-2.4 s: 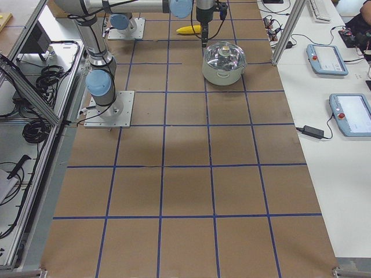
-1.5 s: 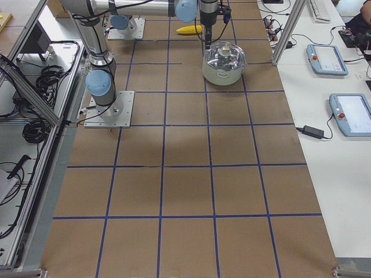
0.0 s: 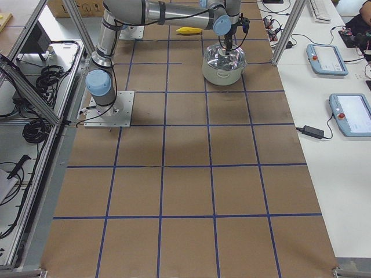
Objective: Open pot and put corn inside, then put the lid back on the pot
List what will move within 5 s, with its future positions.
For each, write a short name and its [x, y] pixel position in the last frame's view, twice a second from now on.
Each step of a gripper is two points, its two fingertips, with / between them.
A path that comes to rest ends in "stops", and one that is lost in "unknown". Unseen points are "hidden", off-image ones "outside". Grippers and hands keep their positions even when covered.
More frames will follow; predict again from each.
glass pot lid: [224, 56] [224, 56] [224, 56] [224, 56] [224, 55] [224, 55] [224, 53] [222, 54] [218, 64] [214, 74] [211, 82]
robot's left gripper: outside outside outside outside outside outside outside outside/[197, 2] [195, 16]/[195, 23] [194, 27]/[193, 34] [193, 29]/[193, 32]
robot's right gripper: [226, 44]/[227, 54] [227, 47]/[228, 56] [227, 48]/[228, 56] [226, 49]/[227, 55] [226, 49]/[227, 55] [227, 47]/[227, 53] [227, 39]/[228, 44] [222, 47]/[224, 53] [209, 68]/[210, 75] [211, 72]/[212, 79] [213, 74]/[215, 81]

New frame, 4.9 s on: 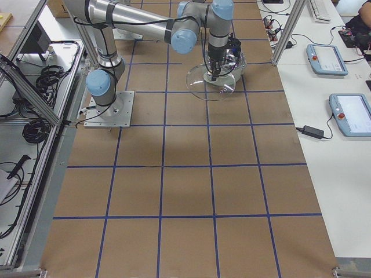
glass pot lid: [210, 82] [212, 84] [213, 85] [214, 86] [214, 86] [214, 83] [215, 78] [216, 73] [218, 67] [221, 60] [223, 54]
yellow corn cob: hidden hidden hidden hidden [231, 44] [229, 49] [227, 58] [225, 66] stops
robot's left gripper: [193, 30]/[192, 33] [198, 29]/[198, 29] [212, 29]/[212, 29] [227, 38]/[228, 39] [233, 50]/[233, 51] [231, 54]/[232, 57] [232, 47]/[233, 55] [234, 33]/[235, 41] [223, 6]/[224, 14] outside outside
robot's right gripper: [213, 73]/[214, 80] [215, 76]/[216, 83] [216, 77]/[217, 84] [216, 77]/[218, 84] [216, 77]/[218, 84] [216, 77]/[218, 84] [216, 76]/[218, 83] [217, 65]/[218, 72] [220, 50]/[222, 56] [223, 43]/[225, 49] [224, 44]/[227, 50]

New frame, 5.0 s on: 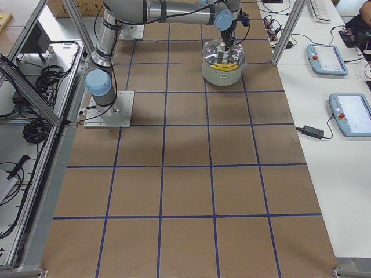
robot's right gripper: [224, 45]/[227, 50] [225, 46]/[227, 52] [225, 47]/[228, 53] [226, 48]/[228, 53] [226, 48]/[228, 54] [226, 49]/[228, 54] [227, 49]/[229, 55] [229, 44]/[233, 53] [229, 39]/[234, 49] [220, 42]/[223, 53] [218, 46]/[221, 58]

